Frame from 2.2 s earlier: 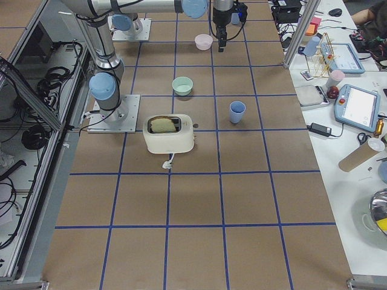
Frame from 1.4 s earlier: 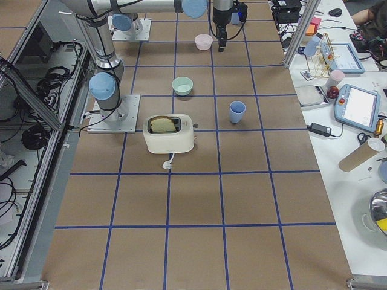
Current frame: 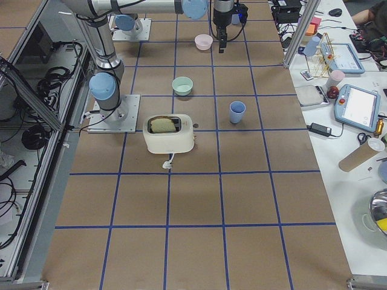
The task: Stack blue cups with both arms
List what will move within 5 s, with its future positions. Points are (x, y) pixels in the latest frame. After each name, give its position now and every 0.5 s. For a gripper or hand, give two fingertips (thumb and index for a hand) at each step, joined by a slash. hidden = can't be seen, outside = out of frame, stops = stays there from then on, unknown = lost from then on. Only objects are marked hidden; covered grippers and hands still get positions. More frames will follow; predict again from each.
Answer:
blue cup: (235, 17) (235, 17) (235, 17) (235, 17) (236, 17) (237, 16) (236, 31) (234, 51) (233, 55) (233, 57) (232, 59)
robot's left gripper: outside/(224, 5) (229, 7)/(232, 15) (237, 9)/(239, 16) (237, 9)/(240, 16) (238, 13)/(238, 15) (240, 12)/(240, 12) (241, 26)/(241, 26) (237, 47)/(238, 48) (234, 54)/(234, 55) (234, 54)/(235, 57) (232, 37)/(236, 47)

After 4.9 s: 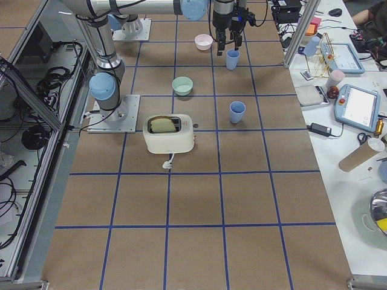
blue cup: (237, 112) (237, 112) (237, 112) (237, 112) (237, 112) (237, 110) (239, 95) (242, 75) (241, 51) (239, 49) (236, 46)
human hand: (355, 19)/(354, 22) (358, 20)/(356, 23) (361, 22)/(359, 24) (365, 24)/(361, 25) (361, 27)/(358, 27) (357, 22)/(355, 24) stops
robot's left gripper: (232, 40)/(237, 49) (230, 12)/(231, 21) outside/(222, 3) outside outside stops
robot's right gripper: (218, 43)/(219, 55) (230, 64)/(230, 78) (240, 94)/(240, 108) (238, 105)/(237, 119) (234, 111)/(233, 120) (235, 114)/(235, 115) (239, 104)/(239, 104) (241, 76)/(241, 76) (239, 52)/(239, 52) (236, 44)/(235, 45) (234, 44)/(234, 45)

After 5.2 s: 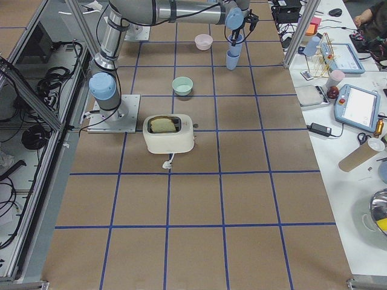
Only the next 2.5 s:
robot's right gripper: (234, 45)/(233, 46) (233, 48)/(233, 49) (244, 45)/(243, 53) (234, 37)/(237, 50) (217, 34)/(219, 47) (217, 34)/(219, 47)

